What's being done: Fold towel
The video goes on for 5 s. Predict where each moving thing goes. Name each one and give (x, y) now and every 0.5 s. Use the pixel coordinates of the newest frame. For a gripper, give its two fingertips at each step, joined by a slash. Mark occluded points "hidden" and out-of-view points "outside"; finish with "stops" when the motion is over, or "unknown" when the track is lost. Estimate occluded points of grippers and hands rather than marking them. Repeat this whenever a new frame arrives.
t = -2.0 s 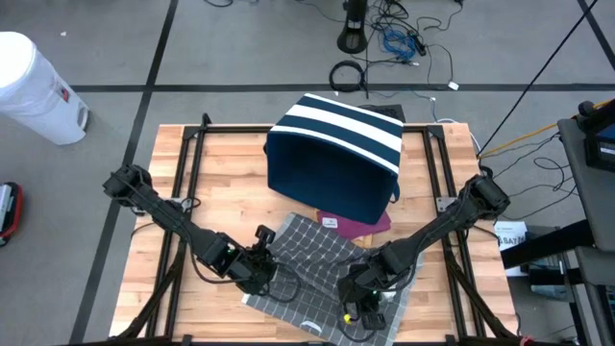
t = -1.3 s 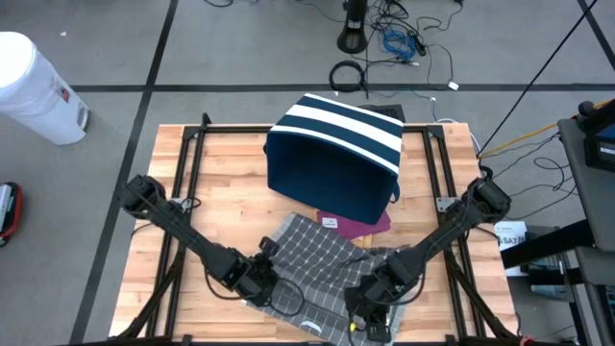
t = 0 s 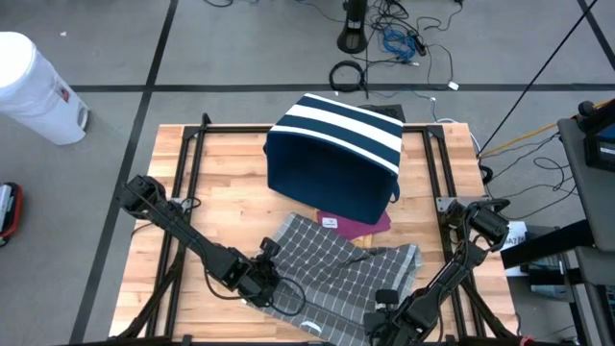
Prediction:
robot's left gripper: (275, 267)/(275, 267) (275, 267)/(275, 267) (281, 263)/(281, 263) (283, 259)/(283, 259) (283, 260)/(283, 260) (283, 260)/(283, 260) (282, 261)/(282, 261) (279, 269)/(279, 269) (276, 273)/(276, 273) (278, 277)/(278, 277) (277, 285)/(277, 285)
robot's right gripper: (378, 335)/(378, 328) (380, 322)/(380, 317) (386, 300)/(385, 299) (384, 307)/(384, 307) (383, 310)/(383, 309) (383, 309)/(383, 309) (388, 322)/(388, 322) outside outside outside/(382, 344) outside/(381, 343)

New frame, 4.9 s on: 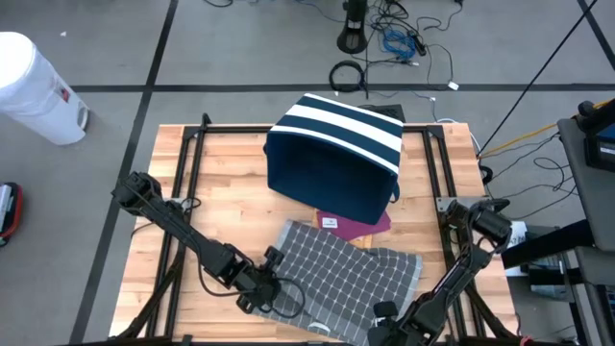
robot's left gripper: (278, 283)/(278, 283) (277, 285)/(276, 285) (276, 288)/(276, 288) (271, 287)/(271, 287) (277, 282)/(277, 282) (280, 283)/(280, 283) (280, 283)/(280, 283) (280, 283)/(280, 283) (280, 298)/(280, 298) (276, 305)/(276, 305) (277, 305)/(277, 305)
robot's right gripper: outside/(380, 343) outside/(381, 344) outside/(378, 340) (383, 336)/(381, 326) (390, 318)/(388, 308) (392, 304)/(391, 294) (392, 324)/(390, 314) (384, 324)/(382, 314) (370, 324)/(368, 313) (362, 315)/(360, 305) (371, 314)/(369, 304)

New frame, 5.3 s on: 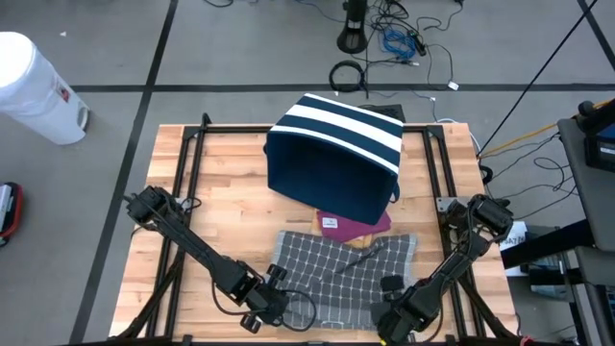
robot's left gripper: (277, 304)/(277, 304) (279, 305)/(279, 305) (279, 304)/(279, 304) (281, 304)/(281, 304) (283, 303)/(283, 303) (282, 307)/(280, 310) (285, 307)/(277, 320) (275, 308)/(268, 321) (271, 293)/(265, 305) (280, 291)/(274, 303) (279, 285)/(272, 296)
robot's right gripper: (390, 320)/(388, 310) (390, 324)/(388, 314) (388, 319)/(386, 309) (398, 316)/(396, 306) (402, 311)/(402, 301) (393, 317)/(392, 306) (390, 315)/(389, 305) (349, 308)/(346, 298) (339, 297)/(337, 287) (344, 275)/(341, 267) (338, 273)/(336, 264)

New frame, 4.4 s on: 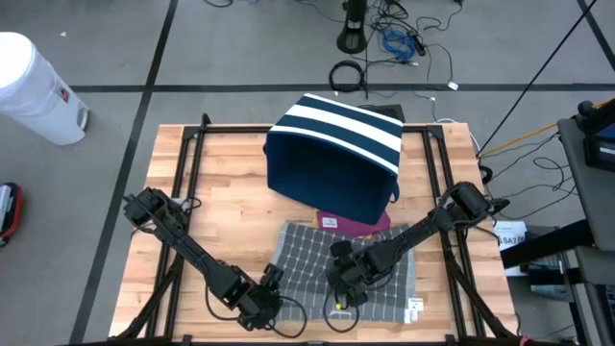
robot's left gripper: (279, 294)/(272, 305) (279, 285)/(272, 296) (278, 288)/(272, 300) (278, 295)/(272, 306) (270, 296)/(266, 304) (273, 289)/(271, 294) (273, 286)/(273, 286) (277, 294)/(277, 294) (283, 300)/(283, 300) (282, 316)/(282, 316) (276, 316)/(276, 316)
robot's right gripper: (341, 280)/(339, 272) (344, 268)/(342, 259) (324, 297)/(320, 287) (321, 306)/(316, 297) (321, 305)/(317, 296) (321, 305)/(317, 296) (324, 314)/(319, 305) (326, 316)/(320, 307) (327, 320)/(321, 312) (328, 312)/(322, 304) (330, 310)/(325, 301)

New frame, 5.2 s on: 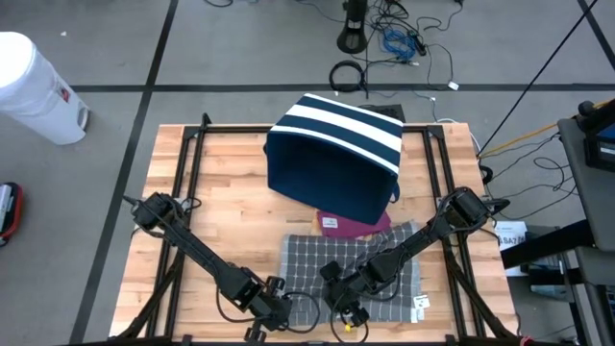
robot's right gripper: (331, 309)/(326, 300) (331, 308)/(326, 299) (332, 308)/(327, 299) (342, 323)/(337, 314) (345, 312)/(342, 305) (344, 312)/(343, 312) (353, 326)/(353, 326) (354, 321)/(353, 319) (354, 321)/(353, 319) (355, 321)/(353, 319) (366, 322)/(362, 312)

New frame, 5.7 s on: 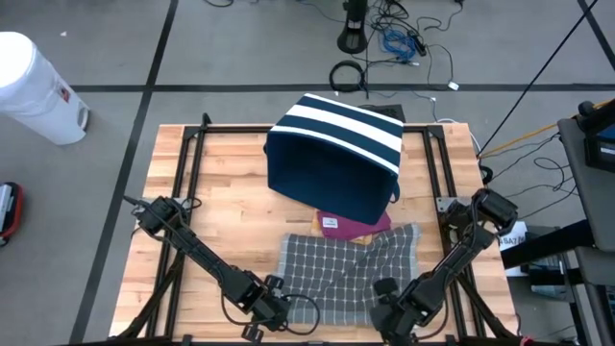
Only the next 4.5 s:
gray checked towel: (348, 281) (348, 281) (348, 281) (348, 280) (348, 278) (348, 278) (348, 273) (350, 272) (353, 286) (361, 282)
robot's left gripper: (273, 310)/(271, 315) (273, 309)/(271, 314) (273, 309)/(272, 314) (271, 298)/(266, 311) (282, 305)/(275, 319) (281, 305)/(275, 319) (283, 293)/(282, 295) (277, 273)/(277, 273) (277, 242)/(277, 242) (276, 226)/(276, 226)
robot's right gripper: (386, 326)/(383, 316) (390, 329)/(387, 318) (388, 319)/(388, 317) (387, 317)/(387, 317) (386, 317)/(386, 317) (386, 316)/(386, 316) (385, 317)/(385, 317) (383, 315)/(383, 315) (396, 308)/(396, 308) (415, 276)/(415, 276)

